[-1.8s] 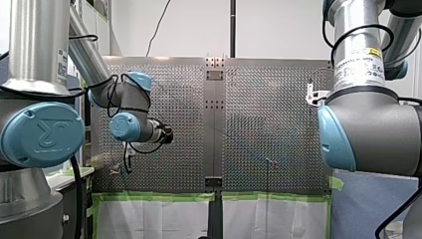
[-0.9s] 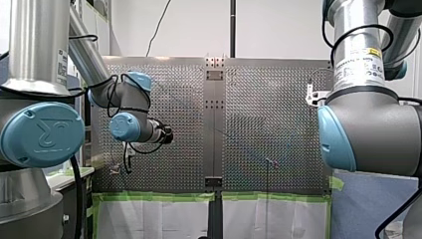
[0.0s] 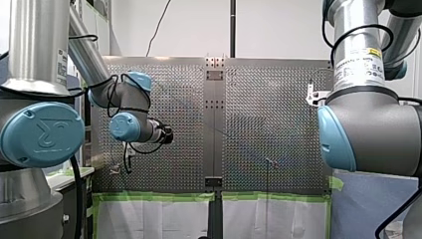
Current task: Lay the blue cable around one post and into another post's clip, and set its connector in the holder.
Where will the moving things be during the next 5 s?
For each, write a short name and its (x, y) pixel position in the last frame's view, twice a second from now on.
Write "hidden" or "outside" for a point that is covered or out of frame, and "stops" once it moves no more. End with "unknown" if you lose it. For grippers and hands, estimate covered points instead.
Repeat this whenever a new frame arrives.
robot's left gripper: (170, 135) (170, 135) (171, 135) (171, 135) (170, 136) (170, 132) (162, 129) (158, 130) stops
robot's right gripper: (317, 101) (321, 101) (332, 105) (336, 105) (320, 96) (305, 107) (291, 107) (278, 109) (260, 125) (240, 127) (225, 129)

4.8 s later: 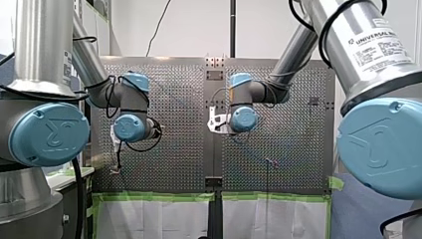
robot's right gripper: (231, 128) (218, 131) (206, 134) (208, 136) (215, 135) stops

